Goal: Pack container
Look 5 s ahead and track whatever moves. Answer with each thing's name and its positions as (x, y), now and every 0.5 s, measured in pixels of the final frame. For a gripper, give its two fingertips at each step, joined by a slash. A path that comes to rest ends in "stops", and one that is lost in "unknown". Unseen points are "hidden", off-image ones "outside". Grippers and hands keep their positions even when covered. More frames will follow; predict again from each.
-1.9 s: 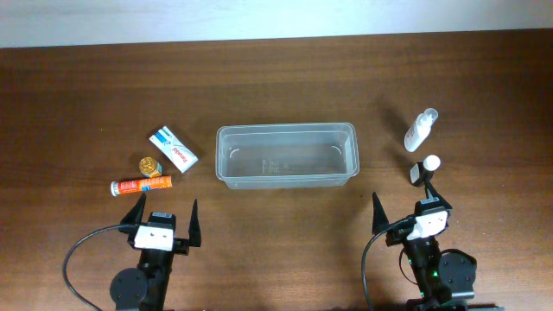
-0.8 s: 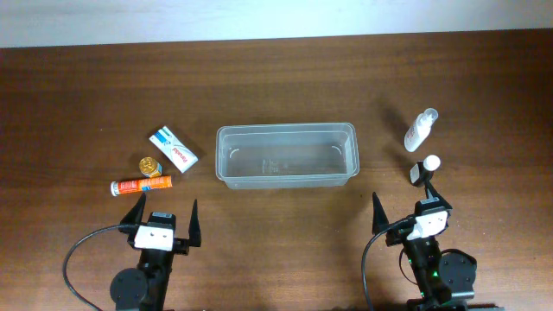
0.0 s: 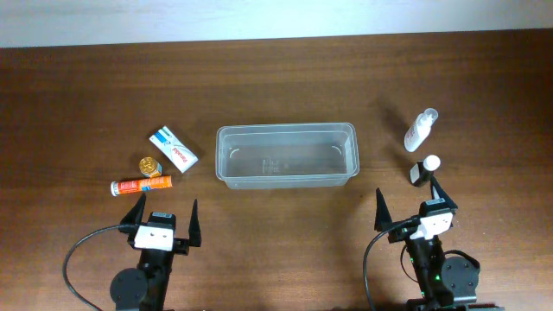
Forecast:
white spray bottle: (420, 130) (420, 130) (420, 130) (420, 130) (420, 130) (420, 130) (421, 130) (419, 128) (410, 109) (379, 123) (348, 136)
robot's right gripper: (379, 189)/(425, 180) (403, 164)/(455, 160) (407, 126)/(456, 124) (409, 116)/(453, 114) (395, 125)/(432, 124) (407, 129)/(431, 129) (413, 129)/(426, 130) (412, 127)/(420, 128) (393, 96)/(401, 96) (334, 124)/(342, 121) (327, 131)/(335, 129)

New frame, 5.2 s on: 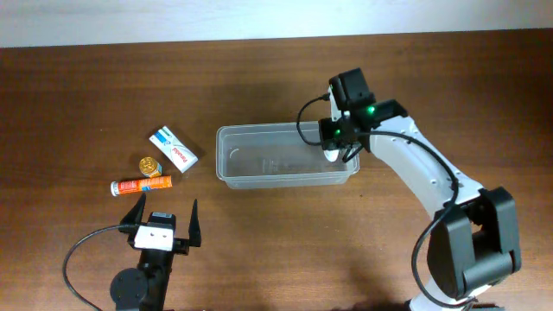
dark bottle with white cap: hidden (424, 171) (424, 171) (424, 171) (424, 171) (424, 171) (424, 171) (424, 171) (422, 171) (419, 170) (421, 151)
robot's right gripper: (327, 137)/(335, 136) (331, 138)/(339, 137) (326, 137)/(344, 136) (328, 126)/(348, 124) (377, 117)/(407, 119) (429, 145)/(462, 152) (412, 155)/(443, 159) (408, 164)/(434, 168) (410, 167)/(425, 169) (410, 167)/(419, 168) (414, 146)/(423, 147)

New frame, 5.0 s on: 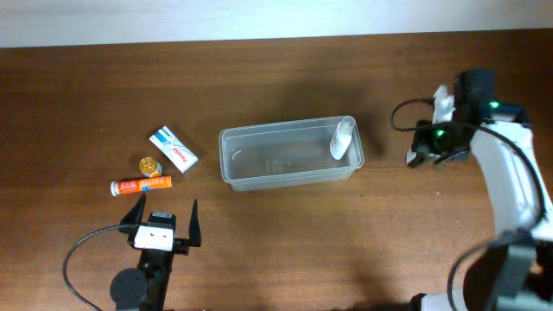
dark bottle with white cap: (421, 151) (376, 138) (332, 142) (334, 152) (339, 153) stops
robot's right gripper: (414, 146)/(423, 147) (379, 123)/(389, 122) (324, 140)/(332, 138) (327, 149)/(336, 147) (332, 151)/(341, 149) (331, 153)/(342, 151) (329, 153)/(344, 151) (329, 131)/(355, 127) (396, 103)/(442, 108) (445, 105)/(491, 122) (458, 108)/(502, 129)

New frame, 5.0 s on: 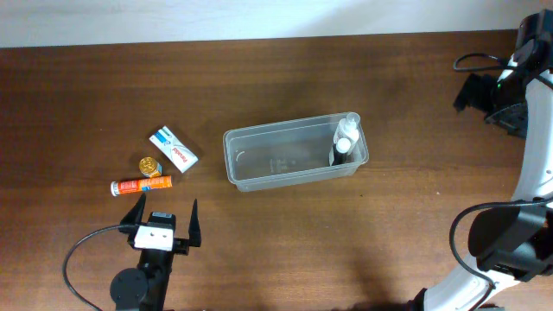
robot's left gripper: (146, 196)/(193, 202) (145, 196)/(192, 202) (152, 189)/(199, 199) (166, 132)/(208, 148) (190, 122)/(227, 137) (207, 122)/(244, 138) (203, 117)/(239, 132) (199, 107)/(236, 121) (191, 107)/(231, 122) (175, 105)/(221, 120) (133, 133)/(180, 127)

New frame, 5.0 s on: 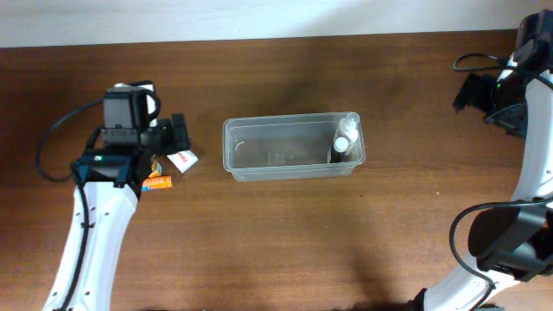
robot's left gripper: (132, 135)/(178, 128) (124, 163)/(166, 150) (134, 141)/(174, 128) (137, 136)/(175, 121) (143, 143)/(180, 128) (146, 149)/(182, 132) (148, 149)/(183, 132) (149, 155)/(183, 133) (166, 151)/(196, 127) (163, 152)/(193, 128) (166, 159)/(195, 137)

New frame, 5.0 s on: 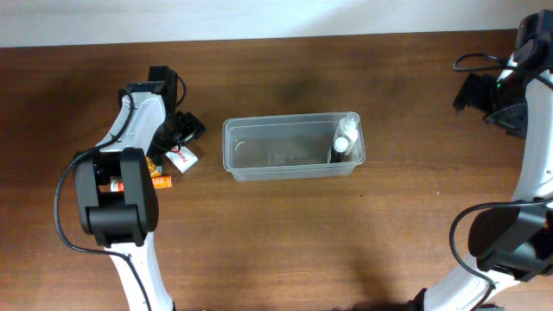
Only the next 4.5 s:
white Panadol box: (174, 149) (174, 149) (173, 149) (172, 149) (186, 138) (209, 121) (232, 110) (254, 122) (276, 135) (292, 144)
robot's left gripper: (166, 159)/(195, 137) (164, 161)/(188, 141) (168, 152)/(179, 144) (167, 152)/(180, 144) (166, 149)/(180, 144) (183, 116)/(198, 115) (235, 109)/(248, 118) (278, 123)/(285, 137) (287, 129)/(289, 145) (296, 139)/(296, 153)

